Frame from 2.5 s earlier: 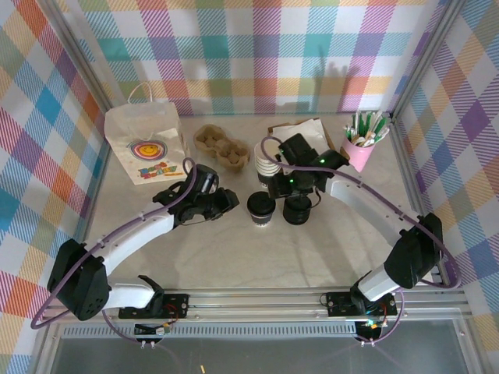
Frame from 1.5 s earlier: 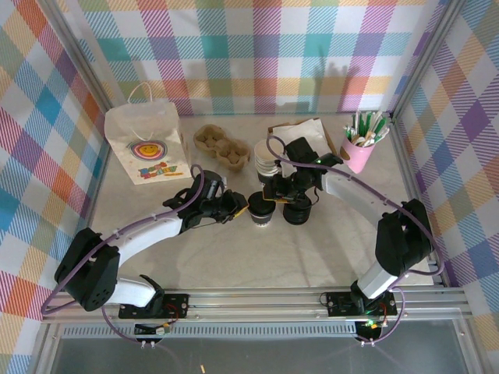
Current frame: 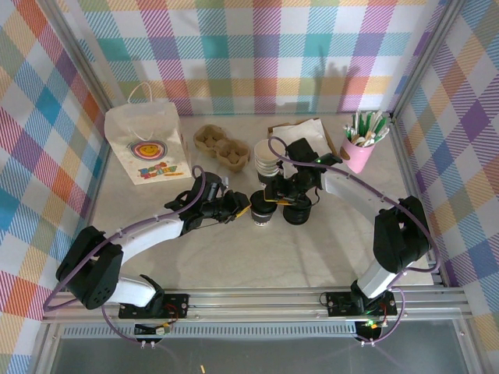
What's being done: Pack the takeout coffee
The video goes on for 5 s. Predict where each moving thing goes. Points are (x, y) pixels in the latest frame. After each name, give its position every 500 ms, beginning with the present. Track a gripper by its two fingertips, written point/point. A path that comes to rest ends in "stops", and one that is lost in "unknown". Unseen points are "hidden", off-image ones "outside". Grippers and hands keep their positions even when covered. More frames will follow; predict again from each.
robot's left gripper: (247, 208)/(251, 204) (245, 210)/(249, 207) (244, 208)/(248, 205) (244, 214)/(248, 210) (244, 215)/(247, 212) (243, 213)/(246, 210) (241, 211)/(245, 209) (238, 211)/(243, 208) (233, 209)/(240, 205) (226, 214)/(232, 211) (222, 217)/(228, 214)
robot's right gripper: (266, 200)/(275, 202) (265, 200)/(274, 203) (261, 201)/(271, 203) (260, 202)/(270, 204) (260, 202)/(270, 204) (260, 203)/(270, 205) (260, 205)/(271, 206) (262, 206)/(275, 206) (260, 204)/(274, 201) (250, 208)/(265, 194) (250, 215)/(262, 196)

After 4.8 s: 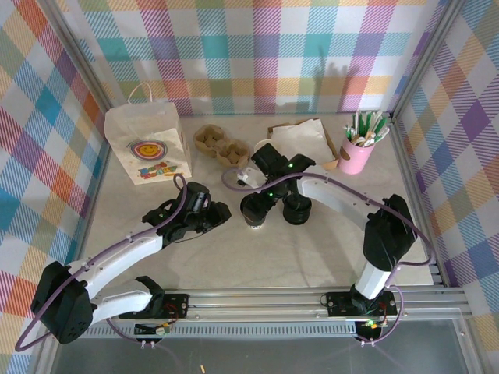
robot's left gripper: (222, 217)/(228, 213) (222, 218)/(228, 214) (221, 219)/(228, 215) (221, 219)/(228, 216) (221, 220)/(227, 216) (220, 221)/(227, 217) (221, 220)/(227, 216) (233, 215)/(238, 210) (237, 213)/(241, 208) (234, 216)/(238, 210) (236, 212)/(238, 205)

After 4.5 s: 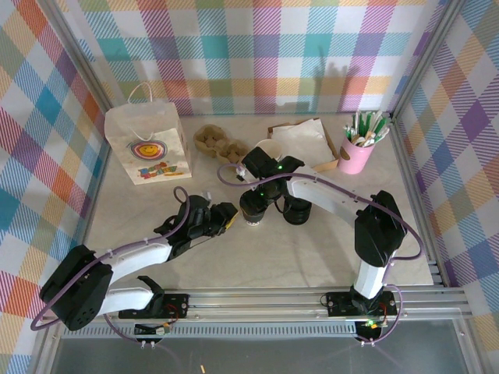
black lidded coffee cup: (253, 208) (253, 209) (253, 209) (253, 211) (253, 211) (255, 210) (267, 204) (307, 198) (350, 200) (370, 206) (374, 204)
robot's left gripper: (234, 216)/(238, 210) (236, 212)/(238, 205) (242, 208)/(243, 202) (238, 211)/(240, 206) (226, 210)/(229, 203) (205, 204)/(212, 198) (195, 192)/(205, 188) (210, 179)/(221, 177) (217, 170)/(228, 169) (212, 163)/(223, 163) (205, 168)/(216, 168)
robot's right gripper: (249, 209)/(262, 198) (248, 210)/(262, 199) (250, 209)/(263, 199) (248, 212)/(261, 201) (248, 212)/(261, 201) (250, 215)/(263, 203) (262, 204)/(278, 193) (301, 200)/(320, 192) (349, 191)/(370, 194) (365, 197)/(384, 202) (369, 195)/(387, 200)

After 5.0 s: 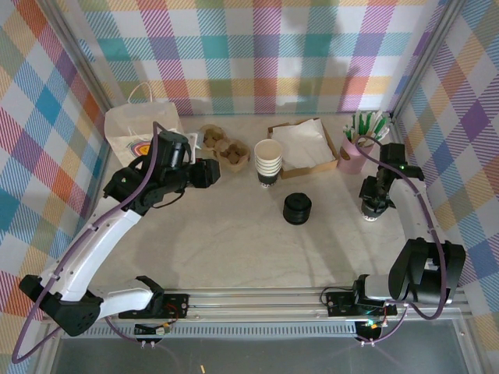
brown pulp cup carrier: (222, 146) (222, 146) (222, 146) (222, 146) (222, 146) (222, 146) (223, 146) (225, 148) (228, 151) (232, 154) (233, 155)
stack of brown pulp cup carriers: (222, 148) (222, 148) (222, 148) (222, 148) (222, 148) (222, 148) (223, 149) (225, 150) (228, 153) (232, 156) (233, 157)
robot's left gripper: (205, 168)/(216, 168) (200, 167)/(212, 167) (185, 157)/(198, 156) (161, 170)/(175, 168) (147, 221)/(160, 217) (148, 231)/(161, 228) (154, 232)/(166, 229) (156, 229)/(168, 226) (154, 227)/(166, 224) (149, 223)/(162, 220) (150, 227)/(168, 224)
robot's right gripper: (369, 195)/(387, 200) (365, 193)/(391, 201) (367, 183)/(392, 192) (301, 154)/(324, 151) (219, 164)/(238, 153) (213, 164)/(229, 156) (217, 163)/(234, 158) (210, 169)/(227, 164) (205, 178)/(222, 172) (213, 159)/(230, 156) (219, 152)/(234, 151)

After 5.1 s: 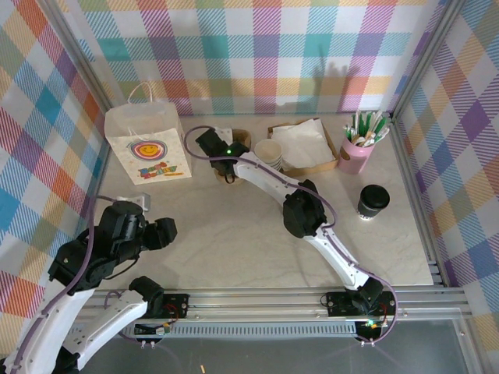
brown pulp cup carrier: (233, 155) (236, 153) (235, 153) (227, 161) (229, 162) (230, 164) stops
stack of brown pulp cup carriers: (233, 157) (236, 155) (235, 155) (227, 163) (229, 164) (230, 166) stops
robot's left gripper: (153, 227)/(172, 224) (165, 217)/(185, 216) (160, 214)/(181, 212) (157, 218)/(178, 215) stops
robot's right gripper: (221, 155)/(235, 153) (224, 152)/(239, 151) (220, 157)/(235, 156) (210, 173)/(225, 171) (215, 159)/(230, 156) (220, 158)/(234, 155) (220, 160)/(234, 157) (222, 161)/(234, 158) stops

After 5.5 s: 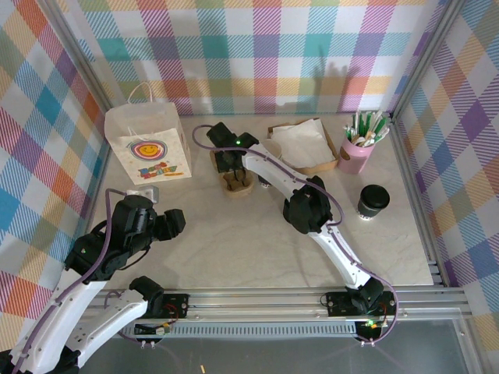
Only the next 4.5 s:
brown pulp cup carrier: (232, 168) (232, 170) (232, 170) (232, 170) (232, 170) (231, 170) (231, 168) (229, 157) (228, 152) (223, 140)
stack of brown pulp cup carriers: (232, 171) (232, 172) (232, 173) (232, 172) (232, 172) (231, 172) (231, 170) (230, 161) stops
robot's left gripper: (160, 218)/(180, 215) (160, 220)/(179, 216) (160, 221)/(179, 217) (160, 221)/(179, 217) (160, 221)/(179, 217) (160, 221)/(179, 217) (160, 221)/(179, 217) (159, 221)/(179, 217) (158, 221)/(178, 217) (148, 210)/(169, 207)
robot's right gripper: (223, 166)/(236, 163) (224, 167)/(236, 164) (225, 171)/(238, 168) (224, 168)/(236, 165) (225, 170)/(237, 167) (225, 170)/(236, 167) (227, 168)/(236, 166) (227, 155)/(235, 153) (225, 151)/(233, 149) (219, 138)/(228, 136)

